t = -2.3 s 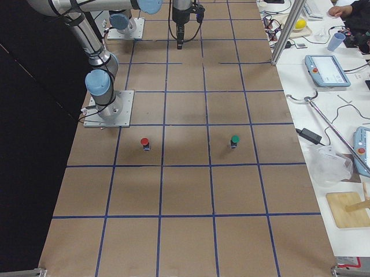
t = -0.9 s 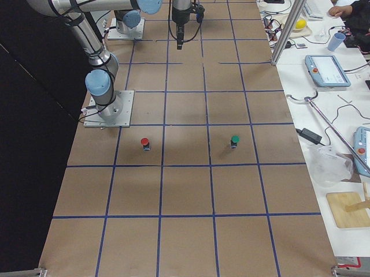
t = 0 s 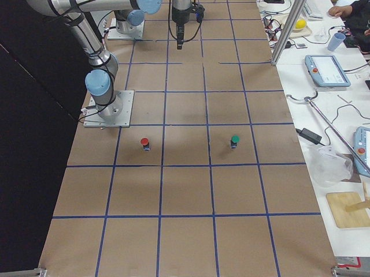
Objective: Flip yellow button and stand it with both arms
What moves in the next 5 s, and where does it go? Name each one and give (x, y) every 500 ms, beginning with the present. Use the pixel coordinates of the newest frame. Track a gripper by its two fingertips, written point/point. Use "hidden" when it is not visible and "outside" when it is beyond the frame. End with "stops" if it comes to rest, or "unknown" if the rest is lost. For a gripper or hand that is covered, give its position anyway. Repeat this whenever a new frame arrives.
robot's left gripper: (192, 2)/(185, 6) (191, 4)/(184, 8) (190, 5)/(184, 9) (188, 6)/(184, 8) (188, 4)/(185, 5) outside (197, 1)/outside outside outside stops
robot's right gripper: (180, 37)/(179, 49) (180, 37)/(180, 49) (181, 37)/(180, 49) (187, 40)/(184, 52) (194, 33)/(184, 45) (199, 16)/(185, 26) (198, 9)/(182, 16) (204, 4)/(187, 9) outside/(185, 0) stops

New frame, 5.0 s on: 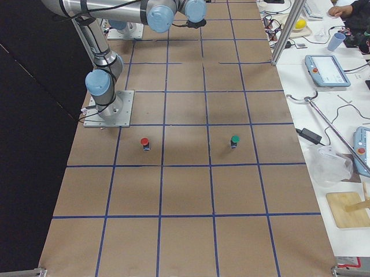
yellow push button: hidden hidden hidden hidden hidden hidden hidden (183, 39) (182, 68) (182, 97) (184, 116)
robot's left gripper: outside outside outside outside outside outside (193, 5)/outside (198, 16)/(196, 11) (198, 1)/(196, 7) outside outside
robot's right gripper: outside outside outside outside outside outside (198, 10)/(191, 12) (190, 32)/(185, 37) (183, 61)/(182, 68) (182, 94)/(185, 101) (183, 120)/(188, 125)

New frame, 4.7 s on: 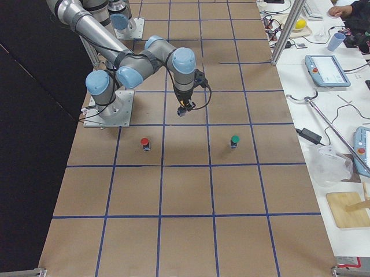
yellow push button: (182, 110) (186, 121) (189, 131) (192, 141) stops
robot's right gripper: (182, 105)/(186, 111) (186, 126)/(191, 131) (187, 132)/(194, 136) (190, 138)/(197, 140) (189, 137)/(196, 139) (189, 137)/(195, 139) (186, 138)/(197, 141) (184, 132)/(199, 138) (184, 116)/(198, 128) (185, 79)/(190, 94) (181, 52)/(180, 65)

